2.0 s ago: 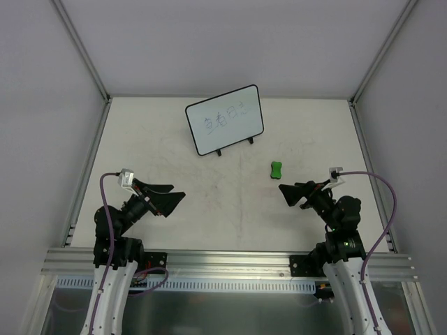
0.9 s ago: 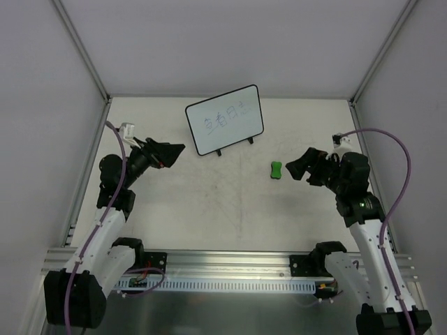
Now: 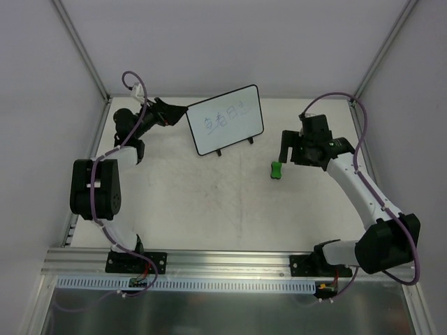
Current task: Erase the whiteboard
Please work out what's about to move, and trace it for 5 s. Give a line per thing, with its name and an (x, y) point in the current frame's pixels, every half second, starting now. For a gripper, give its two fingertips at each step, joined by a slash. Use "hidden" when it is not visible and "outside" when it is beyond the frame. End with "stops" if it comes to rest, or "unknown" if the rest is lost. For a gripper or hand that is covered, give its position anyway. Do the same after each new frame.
green eraser: (276, 170) (276, 170) (276, 170) (276, 170) (276, 170) (276, 170) (277, 171) (277, 170) (276, 166) (263, 151) (248, 134)
robot's left gripper: (176, 105)/(187, 107) (179, 106)/(188, 107) (180, 108)/(189, 109) (180, 107)/(189, 109) (181, 107)/(190, 109) (181, 106)/(190, 109) (181, 106)/(190, 109) (182, 107)/(190, 110) (185, 112)/(190, 114) (191, 111)/(193, 112) (196, 111)/(196, 111)
robot's right gripper: (279, 159)/(302, 162) (278, 162)/(297, 163) (272, 168)/(288, 168) (271, 166)/(282, 166) (272, 166)/(280, 166) (270, 166)/(280, 167) (273, 170)/(281, 171) (273, 170)/(280, 170) (273, 166)/(279, 166) (266, 150)/(272, 151) (244, 129)/(250, 129)

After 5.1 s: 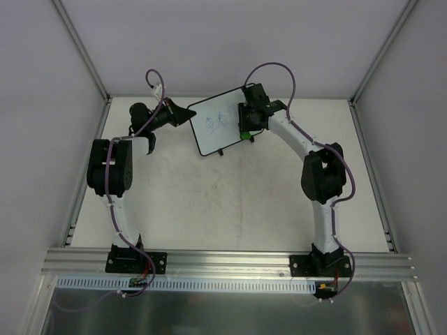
green eraser: (245, 131) (227, 125) (215, 124) (207, 120) (209, 125) (216, 149) (215, 138) (214, 116) (217, 131) (219, 143) (216, 126)
robot's right gripper: (240, 130)/(247, 129) (220, 123)/(226, 121) (206, 127)/(212, 124) (204, 121)/(210, 118) (204, 123)/(210, 120) (213, 151)/(219, 148) (211, 142)/(216, 139) (210, 115)/(215, 112) (213, 133)/(218, 130) (217, 145)/(222, 142) (213, 123)/(218, 121)

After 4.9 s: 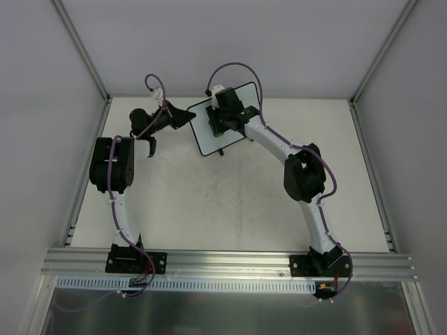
green eraser: (216, 128) (219, 111) (222, 131) (228, 145) (225, 128) (223, 112) (228, 130) (231, 143) (231, 116) (231, 113) (237, 139)
robot's right gripper: (213, 128)/(218, 125) (216, 111)/(221, 108) (218, 130)/(224, 128) (223, 144)/(229, 142) (216, 118)/(222, 115) (219, 110)/(225, 108) (223, 130)/(228, 128) (227, 143)/(232, 141) (226, 106)/(232, 104) (227, 113)/(232, 111) (233, 139)/(238, 138)

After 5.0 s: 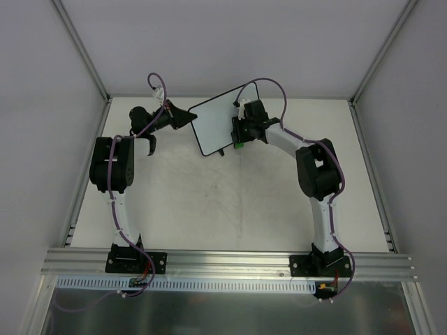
green eraser: (237, 140) (236, 129) (238, 110) (240, 109) (242, 130) (243, 126) (245, 120) (248, 119) (247, 111) stops
robot's right gripper: (233, 139)/(238, 138) (232, 128)/(237, 127) (234, 105)/(239, 104) (236, 107)/(241, 105) (239, 133)/(244, 132) (238, 113)/(243, 112) (242, 98)/(248, 97) (245, 121)/(250, 120) (246, 126)/(251, 126) (245, 97)/(250, 96) (242, 110)/(247, 109)

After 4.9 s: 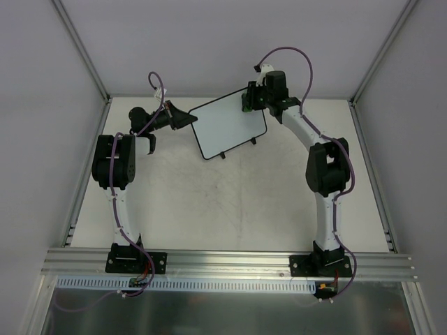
green eraser: (247, 103) (248, 125) (252, 112) (253, 107) (253, 130) (246, 117) (243, 110) (244, 116) (255, 129) (267, 141) (277, 159)
robot's right gripper: (243, 102)/(248, 102) (244, 128)/(249, 127) (249, 114)/(254, 114) (250, 103)/(255, 103) (250, 133)/(255, 133) (244, 120)/(249, 119) (240, 106)/(245, 105) (228, 122)/(233, 121) (231, 130)/(236, 129) (257, 131)/(263, 130) (280, 168)/(286, 169)

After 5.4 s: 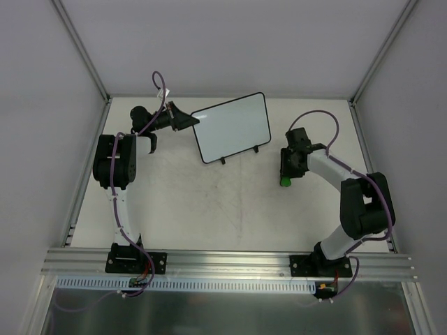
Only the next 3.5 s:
robot's left gripper: (200, 121)/(200, 121) (200, 121)/(200, 121) (200, 120)/(200, 120) (201, 121)/(202, 123) (190, 118)/(192, 121) (165, 123)/(175, 126) (161, 162)/(176, 169) (167, 178)/(180, 184)
robot's right gripper: (282, 176)/(288, 177) (283, 177)/(289, 178) (279, 177)/(294, 178) (278, 176)/(293, 177) (278, 172)/(293, 172) (276, 167)/(295, 168) (271, 180)/(288, 177) (273, 182)/(290, 179)

